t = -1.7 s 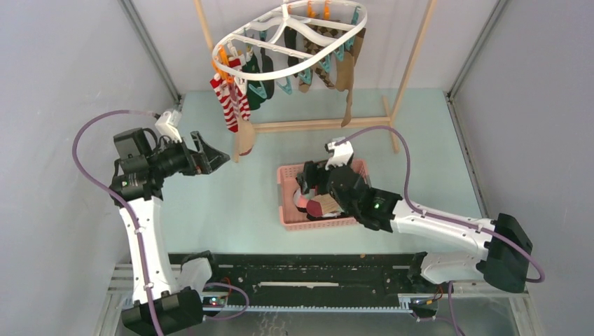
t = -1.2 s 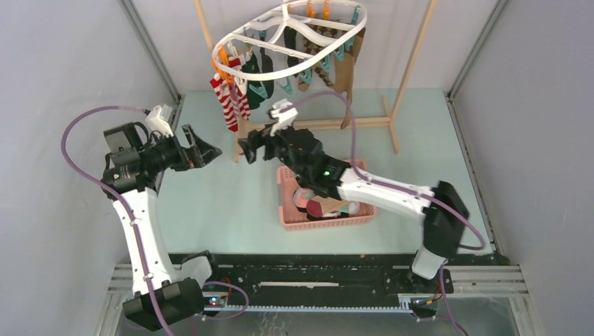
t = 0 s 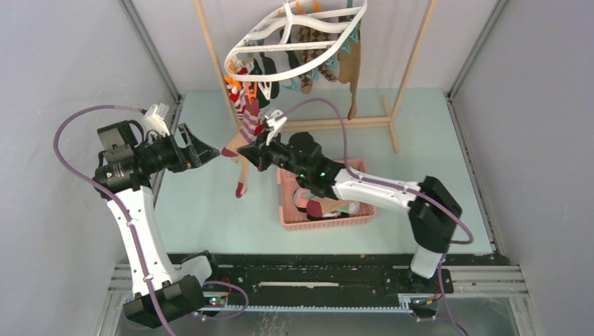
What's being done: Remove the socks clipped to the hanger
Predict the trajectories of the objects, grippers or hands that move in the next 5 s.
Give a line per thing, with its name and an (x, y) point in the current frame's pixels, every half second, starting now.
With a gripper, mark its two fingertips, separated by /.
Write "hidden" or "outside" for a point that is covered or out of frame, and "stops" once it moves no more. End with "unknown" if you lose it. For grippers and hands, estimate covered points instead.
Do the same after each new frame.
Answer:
beige sock with purple stripes: (245, 140) (255, 146) (262, 150) (263, 150) (259, 146) (260, 146) (259, 146) (259, 148) (259, 149) (256, 173) (253, 198)
red and white striped sock: (249, 104) (244, 107) (241, 112) (242, 114) (237, 109) (237, 112) (237, 116) (237, 118) (238, 118) (245, 117) (253, 118)
red and white striped sock: (238, 100) (236, 105) (236, 111) (236, 115) (232, 110) (233, 111) (231, 114) (231, 115) (232, 116) (235, 115) (237, 113)
robot's left gripper: (200, 155)/(218, 151) (230, 160)/(243, 164) (243, 165)/(249, 169) (249, 168)/(249, 169) (251, 165)/(251, 165) (253, 165)/(253, 165) (254, 165)/(254, 165) (254, 166)/(254, 166) (254, 167)/(254, 167) (252, 170)/(252, 170) (250, 182)/(250, 182)
robot's right gripper: (240, 149)/(240, 149) (250, 164)/(250, 164) (254, 166)/(254, 166) (255, 165)/(255, 165) (261, 142)/(273, 138) (252, 109)/(269, 108) (243, 92)/(259, 91) (246, 88)/(260, 88) (247, 80)/(257, 81) stops

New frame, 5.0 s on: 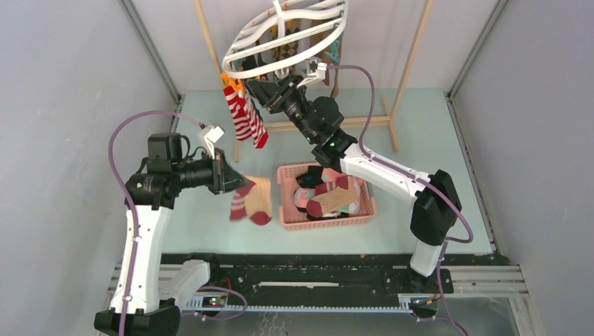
beige sock with purple stripes: (252, 200) (255, 194) (254, 189) (252, 189) (258, 191) (292, 195) (321, 191) (328, 191) stops
red and white striped sock: (253, 118) (230, 118) (232, 114) (228, 111) (226, 106) (229, 105) (226, 105) (231, 106) stops
red and white striped sock: (238, 113) (221, 111) (222, 109) stops
robot's left gripper: (250, 182)/(250, 182) (248, 182)/(248, 182) (245, 177)/(245, 177) (245, 178)/(245, 178) (244, 174)/(248, 177) (233, 169)/(251, 180) (229, 168)/(248, 178) (216, 164)/(237, 170) (208, 165)/(229, 168) stops
robot's right gripper: (251, 81)/(255, 81) (250, 117)/(268, 114) (253, 174)/(266, 156) (247, 187)/(257, 162) (253, 184)/(253, 184) (292, 190)/(292, 190) (335, 185)/(343, 188) (339, 175)/(344, 178) (338, 187)/(339, 188) (311, 185)/(313, 185) (302, 204)/(305, 205)

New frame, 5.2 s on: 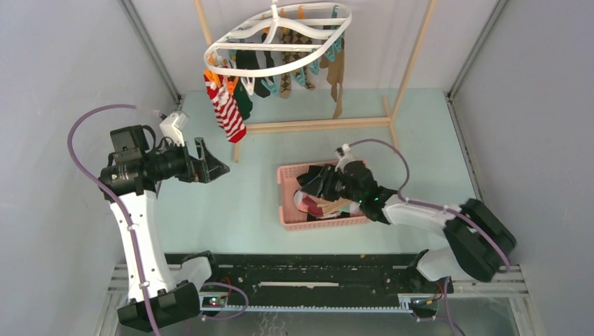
white round clip hanger: (278, 40) (278, 40) (278, 40) (278, 40) (278, 40) (286, 39) stops
red and white striped sock: (231, 109) (230, 109) (230, 109) (229, 109) (227, 109) (236, 122) (252, 140) (262, 150) stops
red and white striped sock: (222, 106) (222, 106) (222, 106) (221, 105) (217, 101) (226, 106) (238, 121) (251, 122) stops
robot's left gripper: (207, 165)/(228, 167) (206, 165)/(226, 166) (195, 152)/(217, 150) (179, 155)/(200, 147) (177, 169)/(197, 161) (183, 171)/(201, 164) (215, 171)/(232, 174) (236, 167)/(248, 174) (250, 160)/(255, 169) (257, 164)/(259, 173) (261, 168)/(261, 168)
robot's right gripper: (302, 189)/(309, 190) (327, 184)/(330, 186) (309, 169)/(325, 171) (233, 131)/(258, 124) (215, 115)/(232, 110) (234, 131)/(234, 131) (246, 147)/(246, 147) (257, 166)/(257, 166) (261, 165)/(261, 165) (259, 165)/(259, 165) (261, 160)/(268, 157)

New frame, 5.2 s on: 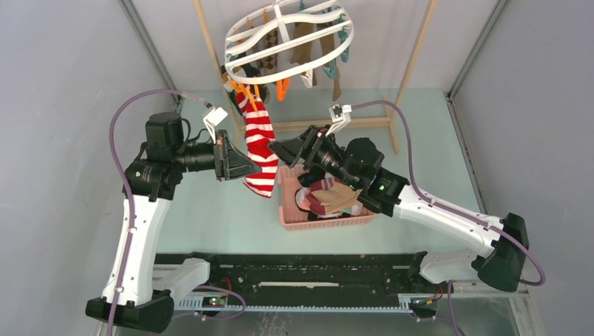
red and white striped sock: (261, 149) (262, 149) (262, 149) (260, 149) (259, 152) (256, 181) (254, 187) (253, 187) (261, 188) (269, 188) (301, 184)
red and white striped sock: (249, 119) (242, 123) (250, 121) (247, 121) (247, 121) (250, 123) (249, 121) (247, 119) (244, 117) (241, 115) (237, 114)
robot's left gripper: (262, 168)/(262, 168) (262, 169)/(262, 169) (262, 170)/(262, 170) (261, 169)/(261, 169) (260, 172)/(260, 172) (258, 178)/(258, 178) (255, 180)/(255, 180) (254, 181)/(254, 181) (253, 183)/(253, 183) (242, 173)/(258, 193) (229, 162)/(248, 173)
robot's right gripper: (269, 146)/(283, 143) (248, 118)/(268, 116) (246, 102)/(262, 101) (246, 92)/(257, 91) (249, 89)/(254, 89) (248, 90)/(254, 91) (253, 112)/(272, 110) (253, 171)/(263, 158) (254, 181)/(254, 181) (269, 179)/(269, 179) (326, 178)/(327, 178)

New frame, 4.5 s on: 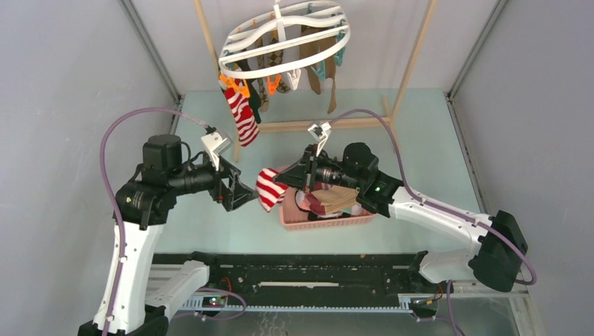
red and white striped sock: (270, 188) (304, 183) (317, 182) (317, 183) (317, 186) (316, 187) (316, 187) (316, 187) (316, 187) hidden hidden
red and white striped sock: (240, 115) (236, 114) (233, 112) (229, 110) (228, 105) (224, 104) (224, 104) (227, 117) (236, 128) (242, 130) (247, 132)
robot's left gripper: (242, 172)/(258, 192) (228, 161)/(247, 171) (223, 156)/(243, 164) (209, 153)/(230, 156) (204, 149)/(226, 148) (204, 121)/(221, 118) (219, 100)/(224, 99) (225, 117)/(225, 117) (237, 127)/(237, 127) (246, 131)/(246, 131) (245, 130)/(250, 130)
robot's right gripper: (275, 177)/(275, 177) (327, 178)/(333, 178) (324, 170)/(330, 170) (323, 187)/(325, 187) (283, 150)/(305, 150) (268, 164)/(289, 158) (283, 163)/(300, 158) (278, 163)/(299, 157) (257, 156)/(280, 147) (233, 149)/(259, 137) (245, 140)/(245, 140)

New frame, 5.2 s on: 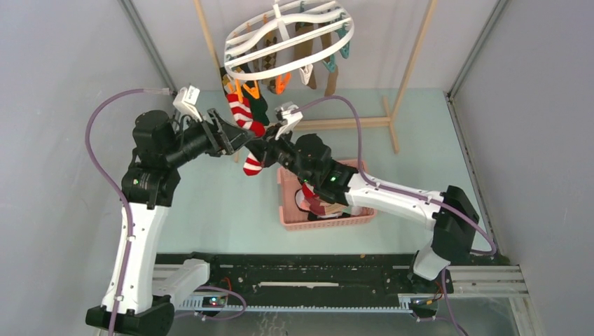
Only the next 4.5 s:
red and white striped sock: (249, 133) (263, 143) (271, 152) (275, 151) (281, 144) (274, 137) (256, 139) (251, 141) (253, 143) (254, 147)
robot's left gripper: (240, 133)/(253, 132) (235, 143)/(247, 142) (254, 157)/(261, 162) (251, 160)/(263, 172) (248, 162)/(260, 177) (251, 179)/(261, 199) (249, 175)/(262, 194) (248, 173)/(248, 173) (251, 176)/(251, 176) (252, 184)/(252, 184)
robot's right gripper: (246, 140)/(246, 140) (252, 161)/(252, 161) (254, 170)/(254, 170) (257, 177)/(258, 177) (265, 163)/(265, 162) (264, 142)/(265, 142) (239, 154)/(240, 153) (231, 162)/(242, 159) (261, 123)/(284, 122) (261, 113)/(277, 112)

